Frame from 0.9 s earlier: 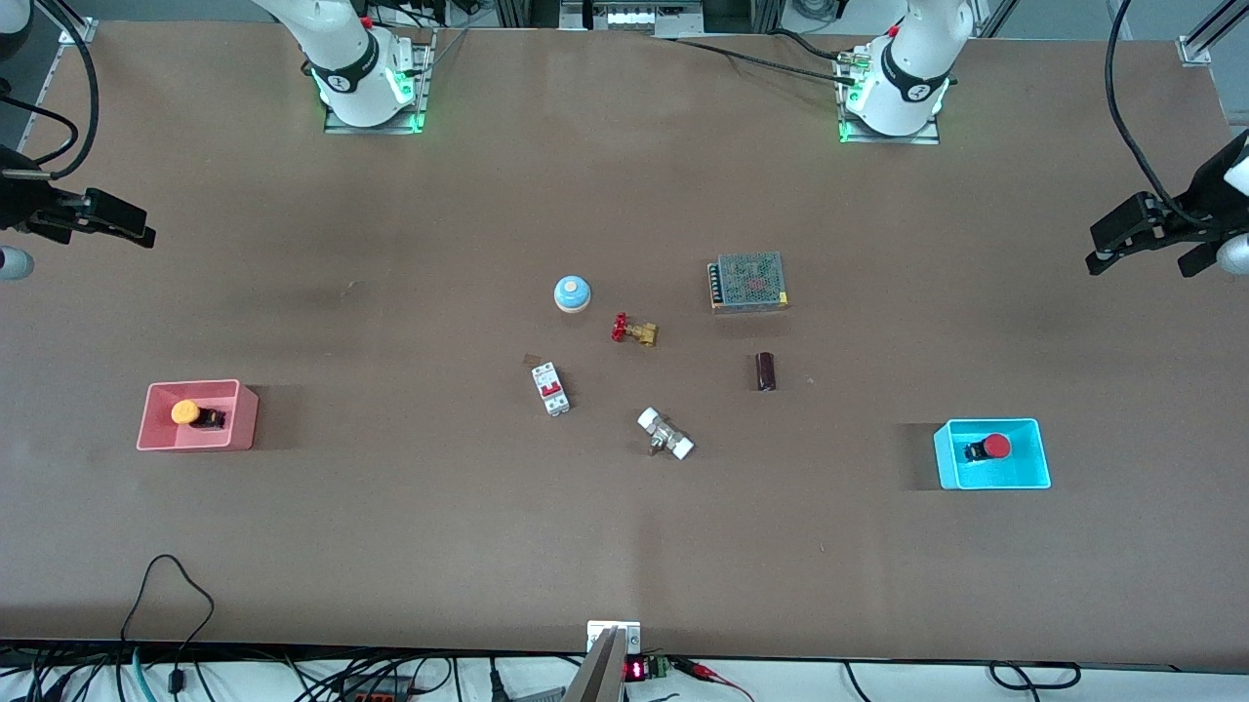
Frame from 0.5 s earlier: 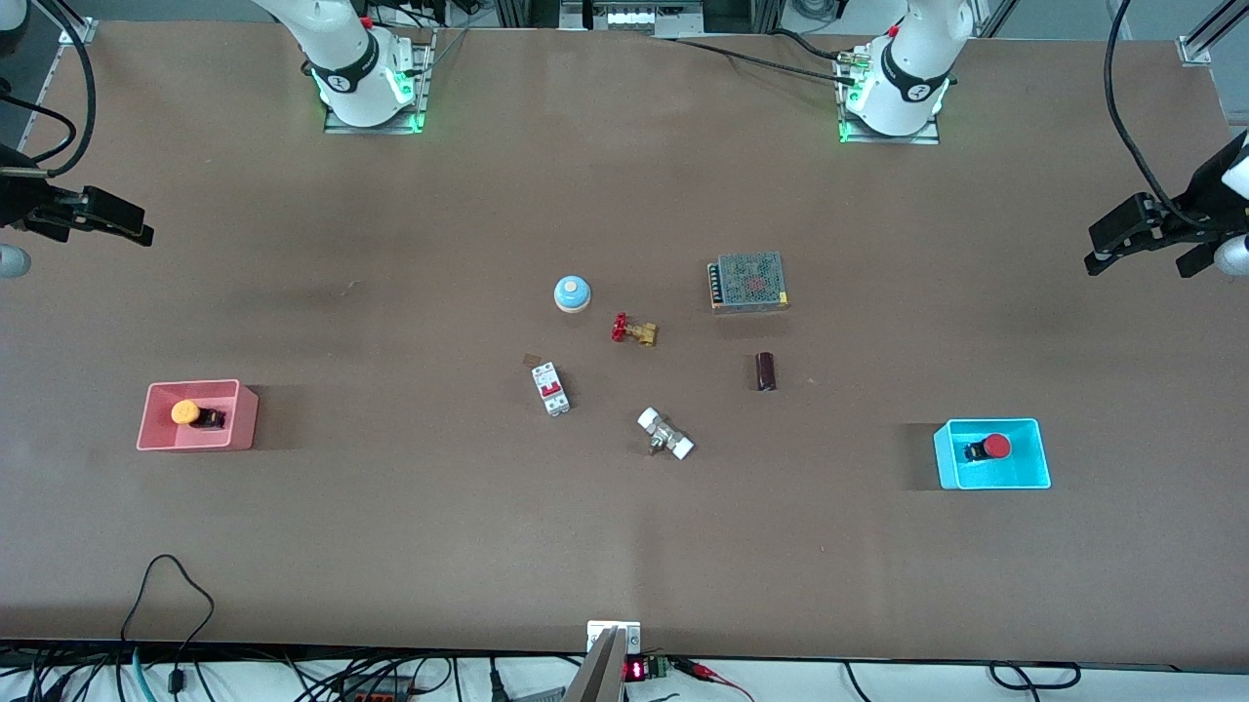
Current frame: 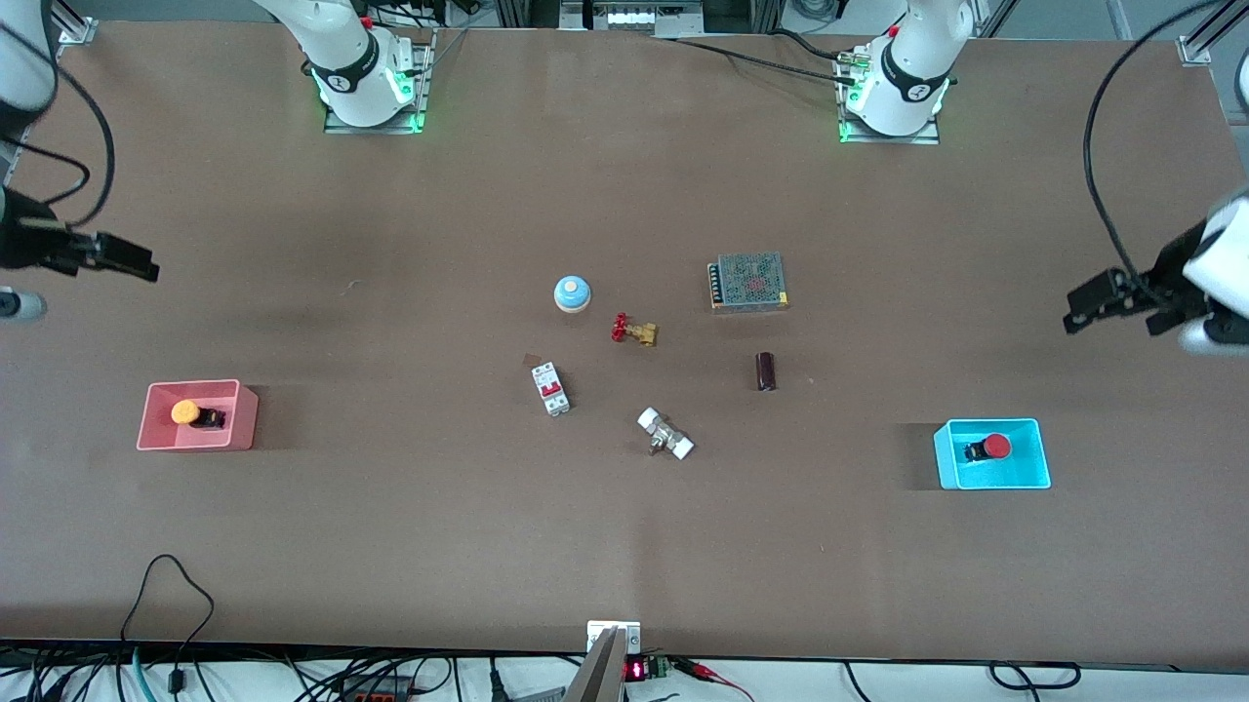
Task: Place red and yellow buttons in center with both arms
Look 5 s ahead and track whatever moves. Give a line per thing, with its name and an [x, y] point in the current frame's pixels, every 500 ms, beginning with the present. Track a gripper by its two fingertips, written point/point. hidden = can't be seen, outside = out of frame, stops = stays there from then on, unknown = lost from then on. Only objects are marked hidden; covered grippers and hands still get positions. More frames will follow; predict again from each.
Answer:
yellow push button: [195, 413] [195, 413] [195, 413] [195, 413] [195, 413] [194, 413] [190, 414] [168, 405] [201, 396] [304, 397] [406, 398]
red push button: [989, 449] [989, 449] [989, 449] [989, 449] [994, 452] [1005, 457] [1002, 455] [929, 441] [862, 433] [837, 431] [812, 428]
robot's left gripper: [1068, 330]/[1144, 332] [1025, 418]/[1089, 422] [985, 440]/[1042, 444] [971, 437]/[1024, 441] [979, 441]/[1011, 443] [994, 451]/[1019, 452] [1008, 447]/[1035, 448] [915, 435]/[942, 433] [830, 424]/[854, 421] [806, 423]/[829, 419] [796, 422]/[819, 419]
robot's right gripper: [78, 271]/[151, 276] [105, 358]/[169, 361] [131, 396]/[191, 394] [153, 406]/[209, 405] [157, 414]/[214, 412] [168, 414]/[214, 413] [184, 416]/[207, 415] [166, 408]/[191, 406] [171, 400]/[198, 395] [329, 396]/[353, 390] [404, 397]/[428, 395]

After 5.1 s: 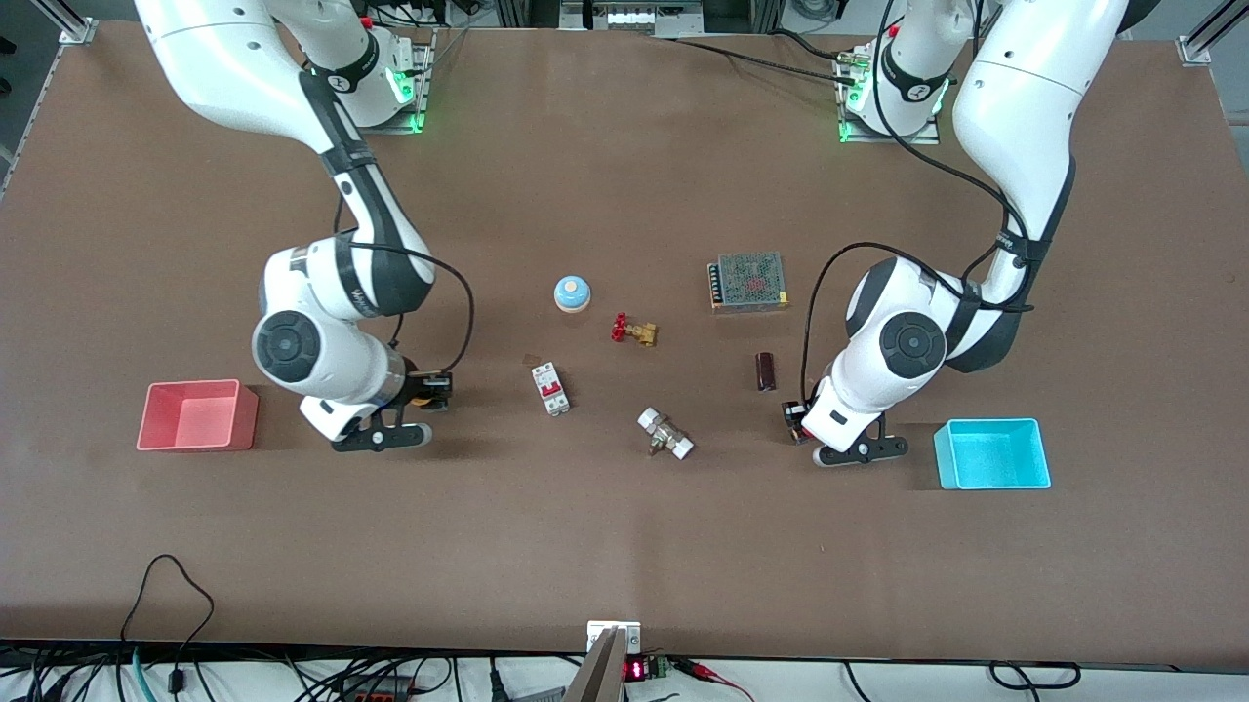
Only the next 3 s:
yellow push button: [429, 398] [448, 396] [467, 395] [478, 394] stops
robot's left gripper: [795, 423]/[820, 420] [797, 436]/[848, 428] [882, 430]/[943, 422] [978, 388]/[1050, 385] [1012, 337]/[1091, 338] [1053, 298]/[1137, 303] [1071, 268]/[1160, 272]
robot's right gripper: [417, 397]/[441, 395] [464, 396]/[486, 396] [458, 397]/[494, 398] [405, 402]/[462, 405] [285, 367]/[349, 378] [166, 343]/[233, 354] [49, 286]/[128, 289]

